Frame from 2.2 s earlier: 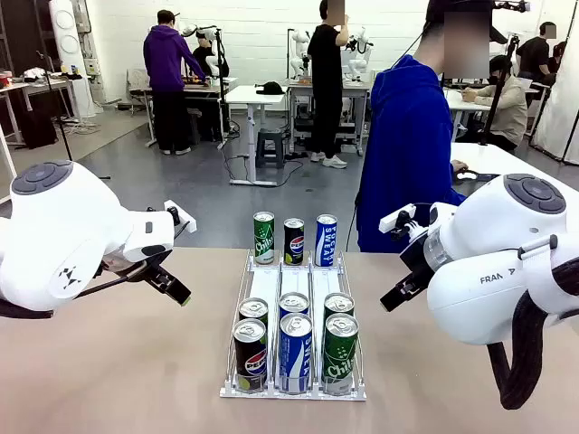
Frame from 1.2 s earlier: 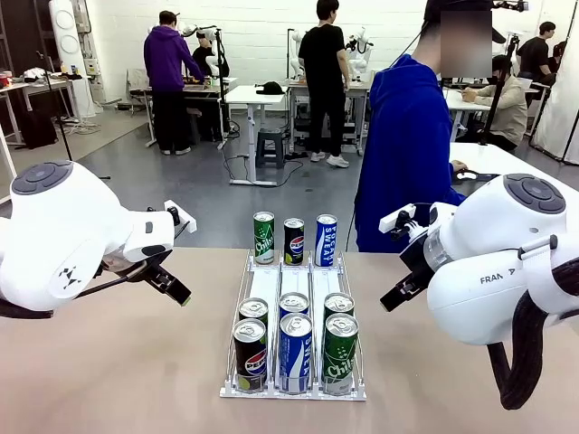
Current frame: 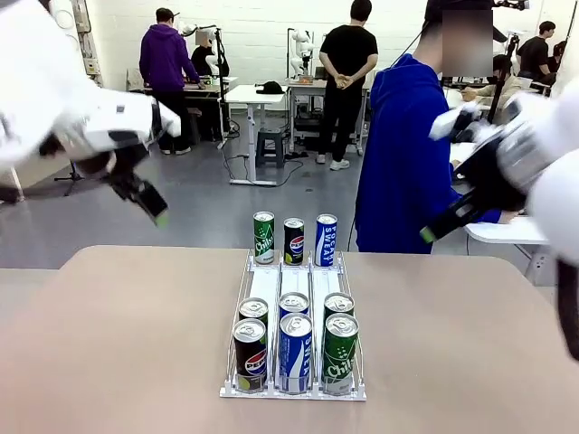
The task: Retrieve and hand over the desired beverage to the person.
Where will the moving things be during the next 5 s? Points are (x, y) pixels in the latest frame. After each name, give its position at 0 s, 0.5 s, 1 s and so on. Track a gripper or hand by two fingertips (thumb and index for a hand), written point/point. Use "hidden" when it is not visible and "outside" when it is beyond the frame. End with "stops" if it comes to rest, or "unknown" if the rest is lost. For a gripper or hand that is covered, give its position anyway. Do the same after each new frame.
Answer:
black serving tray: (495, 176) (495, 176) (495, 176) (493, 177) (482, 178) (454, 177) (417, 176) (357, 176) (311, 176) (306, 176) (301, 175)
hand on the left: (519, 212)/(525, 217) (517, 200)/(523, 206) (514, 189)/(521, 195) (505, 183)/(514, 190) (473, 182)/(483, 190) (419, 174)/(424, 184) (365, 167)/(365, 176) (302, 165)/(298, 172) (258, 163)/(253, 172) (251, 163)/(246, 172) (241, 164)/(236, 173)
hand on the right: (458, 168)/(466, 165) (458, 165)/(468, 162) (458, 161)/(469, 158) (467, 160)/(478, 158) (482, 162)/(490, 161) (479, 168)/(487, 168) (461, 174)/(472, 177) (409, 178)/(419, 183) (368, 177)/(374, 185) stops
robot's left gripper: (161, 215)/(131, 192) (161, 196)/(130, 174) (103, 173)/(94, 167) (17, 175)/(12, 178) (2, 163)/outside stops
robot's right gripper: (471, 208)/(433, 231) (492, 190)/(452, 213) (530, 225)/(515, 234) outside outside stops

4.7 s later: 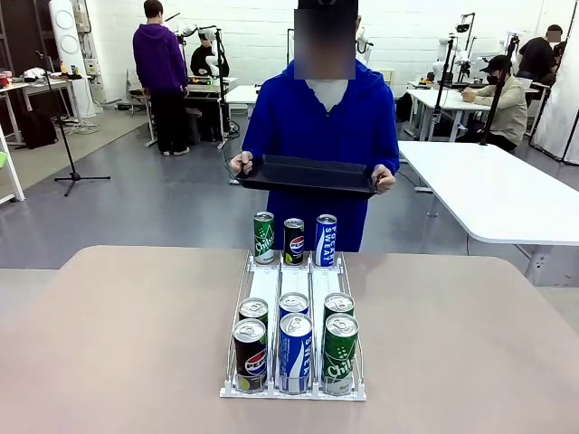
blue Pocari Sweat can: (326, 241) (326, 241) (326, 241) (326, 241) (326, 241) (326, 241) (329, 213) (332, 186) (334, 158) (332, 179) (329, 228)
black serving tray: (308, 176) (296, 174) (291, 174) (292, 176) (293, 177) (295, 180) (296, 181) stops
hand on the left: (251, 164)/(246, 173) (234, 164)/(230, 173) (227, 164)/(223, 174) (226, 164)/(223, 175) (229, 166)/(225, 178) (236, 172)/(232, 184) (236, 173)/(232, 185) stops
hand on the right: (374, 176)/(380, 185) (361, 173)/(370, 180) (356, 172)/(365, 178) (356, 172)/(364, 179) (352, 176)/(360, 183) (345, 185)/(352, 193) (337, 174)/(346, 183) (330, 163)/(339, 172) (327, 140)/(337, 149) (324, 162)/(334, 170) (322, 213)/(332, 221)

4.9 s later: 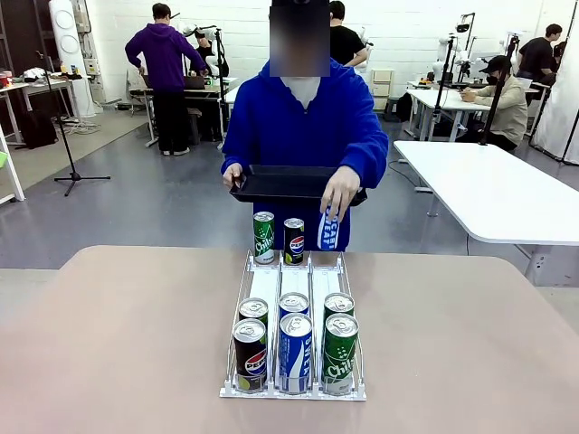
blue Pocari Sweat can: (329, 224) (327, 241) stops
hand on the right: (322, 211)/(331, 218) (322, 224)/(334, 233) (335, 208)/(344, 219) (349, 191)/(355, 205) (360, 178)/(364, 193) (365, 175)/(368, 190) (370, 173)/(372, 187) stops
robot's left gripper: (3, 165)/outside (3, 165)/outside (3, 165)/outside (78, 185)/(55, 184) (182, 239)/(129, 225) (249, 262)/(196, 249) (256, 261)/(203, 250) (258, 262)/(205, 251) (301, 299)/(244, 293) (314, 319)/(256, 318) (323, 324)/(267, 321)

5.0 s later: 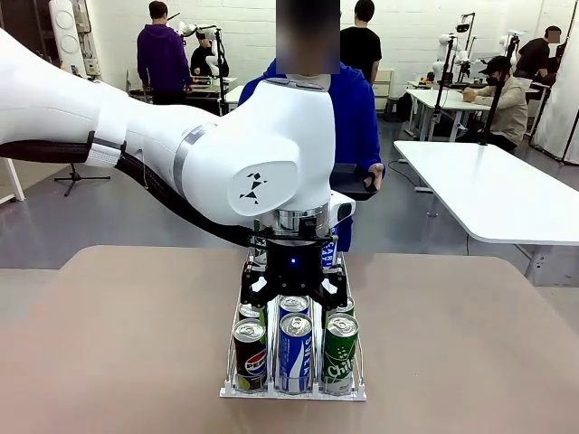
blue Pocari Sweat can: (295, 354) (295, 354) (295, 354) (295, 354) (294, 353) (295, 341) (297, 283) (295, 216) (295, 204) stops
blue Pocari Sweat can: (293, 329) (293, 329) (293, 329) (293, 329) (293, 329) hidden hidden (294, 354) stops
black serving tray: (307, 181) (307, 181) (307, 181) (307, 182) (307, 182) (308, 181) (310, 179) (311, 176) (298, 183) (291, 207) (289, 222)
hand on the left: outside outside outside outside outside outside outside (253, 162)/(248, 172) (235, 168)/(227, 181) (219, 188)/(210, 206) (212, 203)/(202, 222)
hand on the right: (373, 172)/(375, 186) (373, 172)/(375, 186) (373, 172)/(375, 187) (373, 172)/(375, 187) (373, 172)/(375, 187) (374, 171)/(377, 186) (376, 170)/(380, 185) (379, 167)/(383, 180) (373, 164)/(378, 184) (369, 177)/(377, 198) (366, 185)/(376, 206)
robot's left gripper: (323, 324)/(267, 321) (324, 322)/(270, 318) (321, 331)/(268, 326) (301, 336)/(288, 335) (296, 337)/(294, 337) (313, 335)/(280, 331) (319, 258)/(281, 255) (314, 182)/(273, 180) (317, 179)/(277, 176) stops

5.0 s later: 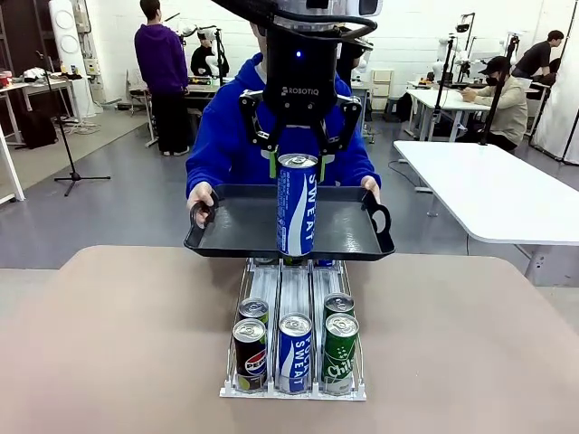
blue Pocari Sweat can: (297, 205) (297, 205) (283, 201) (264, 191) (244, 181) (237, 182) (238, 190) (241, 193) (243, 195) (251, 178) (260, 162)
black serving tray: (289, 222) (287, 224) (289, 226) (291, 225) (293, 225) (293, 223) (291, 220) (293, 218) (295, 217) (299, 197) (302, 179)
hand on the left: (212, 203)/(202, 222) (209, 203)/(199, 223) (212, 203)/(201, 223) (214, 202)/(203, 222) (215, 201)/(205, 221) (216, 200)/(205, 219) (214, 198)/(204, 217) (217, 196)/(207, 215) (220, 194)/(210, 213) (230, 179)/(221, 194) (240, 166)/(233, 178)
hand on the right: (366, 185)/(376, 206) (365, 188)/(375, 208) (373, 192)/(383, 212) (372, 192)/(384, 212) (372, 192)/(385, 212) (371, 191)/(385, 211) (369, 188)/(384, 208) (371, 187)/(384, 208) (372, 185)/(384, 208) (373, 171)/(383, 195) (372, 161)/(378, 183)
robot's left gripper: (318, 179)/(278, 176) (318, 179)/(278, 176) (305, 177)/(268, 174) (259, 157)/(228, 157) (247, 155)/(219, 155) (249, 159)/(220, 158) (251, 170)/(223, 169) (260, 177)/(220, 174) (261, 172)/(216, 169) (251, 158)/(204, 153) (206, 183)/(157, 179)

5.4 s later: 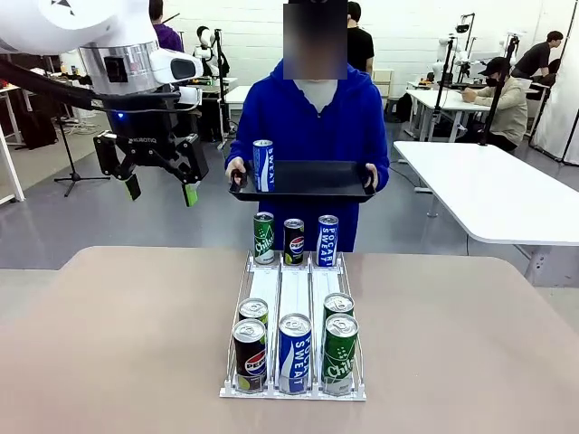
blue Pocari Sweat can: (263, 166) (265, 170) (266, 173) (267, 176) (269, 177) (269, 180) (268, 183) stops
green Chilsung Cider can: (264, 238) (264, 238) (264, 238) (264, 238) (264, 238) (264, 238) (262, 212) (259, 179) (261, 193) (262, 212) (262, 235)
black serving tray: (303, 181) (303, 184) (303, 187) (303, 190) (304, 191) (305, 193) stops
hand on the left: (243, 170)/(237, 182) (242, 172)/(236, 184) (241, 174)/(235, 186) (244, 178)/(236, 190) (263, 192)/(246, 203) (274, 207)/(254, 217) (273, 190)/(254, 202) (271, 154)/(251, 168) (271, 167)/(253, 182) (261, 178)/(246, 197) (246, 188)/(234, 211)
hand on the right: (367, 166)/(372, 184) (365, 171)/(370, 187) (363, 175)/(367, 190) (362, 179)/(366, 193) (362, 180)/(366, 194) (362, 181)/(366, 195) (361, 183)/(364, 198) stops
robot's left gripper: (191, 203)/(139, 198) (193, 203)/(142, 197) (145, 180)/(112, 177) (37, 178)/(26, 182) (17, 175)/(10, 185) stops

